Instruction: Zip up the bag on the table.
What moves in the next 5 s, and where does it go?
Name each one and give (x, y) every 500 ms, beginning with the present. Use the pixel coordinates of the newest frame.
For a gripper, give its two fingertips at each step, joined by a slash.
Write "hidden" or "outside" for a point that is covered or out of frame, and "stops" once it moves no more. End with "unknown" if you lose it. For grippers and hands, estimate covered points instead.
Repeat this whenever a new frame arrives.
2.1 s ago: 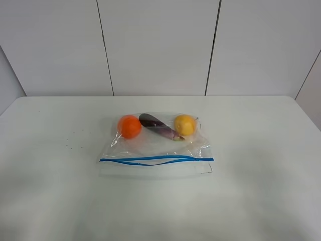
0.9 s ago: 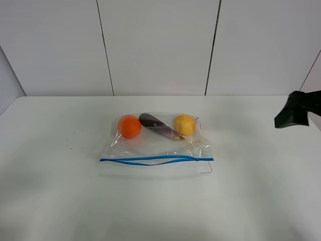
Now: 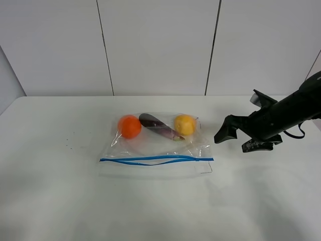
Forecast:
clear zip bag with blue zipper and produce inside: (157, 140) (157, 140) (156, 139) (156, 138) (155, 138) (151, 133) (147, 130) (144, 127) stops
right gripper: (215, 143)/(243, 150) (199, 140)/(221, 150) (197, 143)/(212, 150) (194, 146)/(203, 151) (192, 149)/(194, 152) (188, 141)/(189, 145) (181, 135)/(183, 139) (175, 131)/(177, 135) stops

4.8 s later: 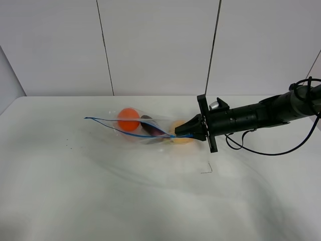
left gripper: outside outside (50, 10)/(58, 50) (133, 65)/(141, 99) (173, 111)/(177, 142) (179, 121)/(182, 148) (177, 124)/(180, 147) (176, 127)/(178, 145) (175, 131)/(176, 140) (175, 133)/(176, 138) (163, 128)/(163, 132)

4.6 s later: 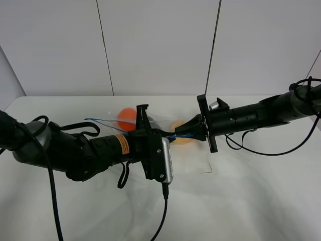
left gripper: (175, 134)/(176, 138) (161, 127)/(162, 132) (147, 121)/(148, 125) (129, 115)/(130, 118) (105, 111)/(106, 114) (90, 110)/(91, 113) (85, 109)/(87, 116) (74, 113)/(82, 121) (57, 126)/(75, 129) (48, 134)/(71, 134) outside

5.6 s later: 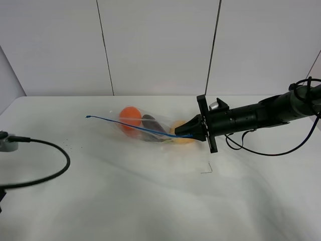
clear zip bag with blue zipper and produce inside: (144, 126) (144, 126) (144, 126) (144, 126) (144, 126) (147, 132) (148, 137) (148, 140) (148, 143) stops
right gripper: (175, 131)/(177, 135) (175, 131)/(177, 135) (175, 131)/(177, 135) (175, 131)/(177, 135) (175, 131)/(177, 135) (173, 130)/(181, 146) (192, 122)/(208, 137) (219, 112)/(244, 117) (246, 102)/(280, 99) (275, 100)/(319, 98) (306, 179)/(320, 181)

